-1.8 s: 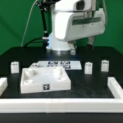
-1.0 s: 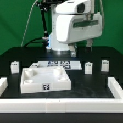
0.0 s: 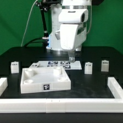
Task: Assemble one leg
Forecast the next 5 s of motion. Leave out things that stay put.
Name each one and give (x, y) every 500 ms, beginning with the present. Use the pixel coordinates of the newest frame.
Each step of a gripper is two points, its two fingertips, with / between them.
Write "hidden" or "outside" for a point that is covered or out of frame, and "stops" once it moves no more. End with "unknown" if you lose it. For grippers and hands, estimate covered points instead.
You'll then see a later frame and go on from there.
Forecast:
white square tabletop: (45, 80) (45, 80) (45, 80) (45, 80) (45, 80) (45, 80) (45, 81) (44, 81) (49, 82) (64, 85) (78, 88)
gripper: (73, 61)/(77, 56) (65, 65)/(62, 59) (65, 65)/(62, 59) (53, 67)/(51, 61) (48, 73)/(47, 66) (48, 76)/(47, 68) (48, 73)/(48, 71) (48, 72)/(48, 72) (52, 73)/(52, 72) (70, 74)/(70, 74) (82, 79)/(81, 78)

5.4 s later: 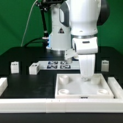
white square tabletop: (83, 89) (84, 89) (89, 91) stops
gripper: (85, 79)/(85, 78) (87, 79)/(87, 79) (90, 81)/(90, 80) (90, 82)/(90, 79) (91, 85)/(89, 77) (91, 85)/(89, 76) (88, 72)/(88, 65) (86, 72)/(91, 65) (89, 67)/(103, 64) (95, 65)/(111, 64) (97, 64)/(113, 65)

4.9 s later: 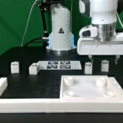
white table leg with tags: (105, 66) (105, 66) (105, 66) (105, 66) (105, 66) (105, 66) (106, 66) (106, 64) (107, 61) (108, 58) (110, 57)
gripper: (96, 65)/(113, 65) (98, 63)/(114, 63) (96, 62)/(112, 63) (97, 62)/(113, 62) (99, 65)/(115, 65) (101, 65)/(111, 65) (103, 65)/(110, 65) (103, 65)/(110, 65) (102, 55)/(110, 55) (105, 58)/(113, 58) (105, 55)/(113, 55)

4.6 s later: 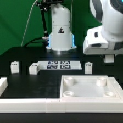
white table leg with tags: (109, 57) (111, 57) (113, 57) (113, 52) (111, 54) (104, 59) (99, 63) (99, 67) (103, 71) (109, 77) (112, 78)
gripper: (105, 58)/(112, 57) (106, 54)/(114, 53) (108, 55)/(116, 54) (107, 50)/(115, 48) (106, 51)/(114, 50) (97, 56)/(104, 55) (96, 57)/(103, 56) (94, 69)/(104, 68) (98, 68)/(107, 66) (101, 75)/(111, 73) (107, 74)/(116, 72)

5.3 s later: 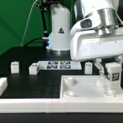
white table leg with tags: (113, 78) (112, 78) (110, 78) (109, 79) (111, 81) stops
gripper: (107, 74)/(116, 73) (105, 74)/(115, 73) (104, 74)/(114, 73) (102, 75)/(112, 74) (104, 77)/(113, 76) (100, 78)/(117, 76) (98, 78)/(119, 75) (98, 76)/(119, 73) (100, 76)/(121, 71) (100, 76)/(121, 71) (101, 76)/(119, 71)

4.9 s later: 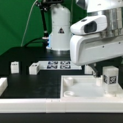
gripper: (100, 76)/(121, 71) (105, 75)/(114, 72) (103, 75)/(114, 74) (103, 74)/(113, 75) (105, 74)/(112, 76) (107, 73)/(118, 77) (101, 74)/outside (99, 75)/outside (98, 77)/(117, 74) (103, 76)/(113, 74) (105, 76)/(116, 76)

